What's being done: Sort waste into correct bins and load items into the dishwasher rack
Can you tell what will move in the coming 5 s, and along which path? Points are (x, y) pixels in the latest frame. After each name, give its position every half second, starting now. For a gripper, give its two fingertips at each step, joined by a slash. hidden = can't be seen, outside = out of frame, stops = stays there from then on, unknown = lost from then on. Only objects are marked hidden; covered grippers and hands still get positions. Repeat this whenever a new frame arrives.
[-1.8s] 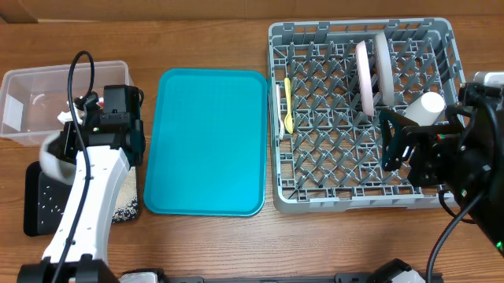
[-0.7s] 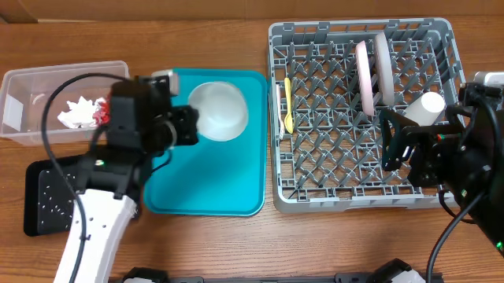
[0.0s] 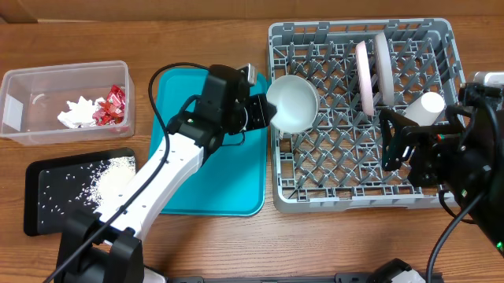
white bowl: (292, 104) (275, 108) (240, 130) (227, 135) (214, 140) (203, 144) (203, 144) (203, 144) (203, 144) (203, 144) (206, 149)
robot's left gripper: (273, 110)/(273, 110) (248, 111)/(248, 111) (211, 134)/(211, 134) (185, 147)/(185, 147) (152, 144)/(192, 131) (2, 153)/(46, 110) outside/(18, 121) outside/(15, 123) stops
robot's right gripper: (381, 116)/(446, 110) (381, 116)/(446, 110) (381, 116)/(446, 110) (356, 126)/(414, 114) (292, 113)/(339, 107) (241, 127)/(275, 121) (207, 164)/(234, 150) (197, 175)/(218, 160) (216, 152)/(236, 143) (224, 141)/(233, 140) (230, 147)/(231, 147)

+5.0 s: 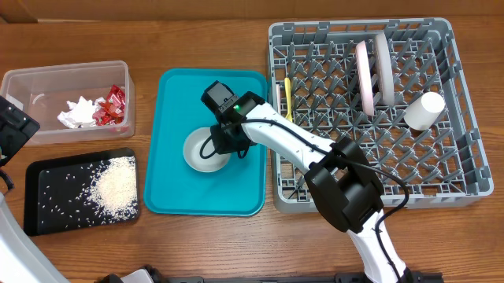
white bowl: (206, 149) (216, 146) (216, 146) (217, 151) hidden hidden hidden hidden (346, 62) (335, 69) (331, 74)
robot's right gripper: (230, 147)/(231, 147) (233, 131)/(233, 131) (237, 140)/(249, 135) (239, 145)/(240, 145) (230, 137)/(231, 137) (267, 87)/(267, 86) (344, 67)/(345, 67) (348, 74)/(348, 74) (359, 61)/(360, 61) (335, 64)/(335, 64) (336, 68)/(336, 68)

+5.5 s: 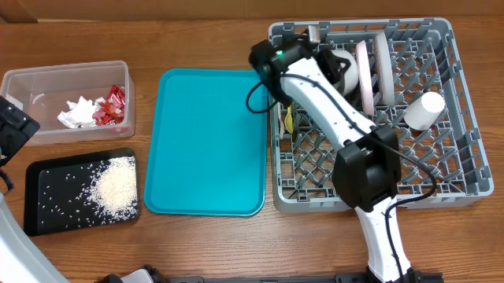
white bowl: (342, 72) (342, 75) (346, 74) (339, 75) (329, 85) (319, 96) (308, 108) (306, 111) stops
robot's right gripper: (351, 65)/(351, 65) (351, 70)/(351, 69) (354, 69)/(355, 68) (349, 70)/(349, 70) (344, 71)/(345, 71) (314, 90)/(319, 84) (286, 103)/(298, 91) (374, 57)/(438, 63) (398, 112)/(463, 109) (485, 80)/outside (417, 128)/(470, 139)

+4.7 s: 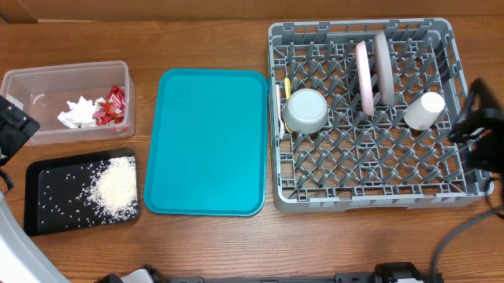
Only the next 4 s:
robot's left gripper: outside/(15, 123) outside/(15, 122) outside/(14, 122) outside/(15, 122) outside/(15, 122) (50, 103)/(112, 94) (107, 157)/(157, 156) (129, 162)/(173, 163) (132, 166)/(174, 167)
robot's right gripper: (470, 85)/outside (397, 151)/(444, 159) (382, 156)/(425, 162) stops

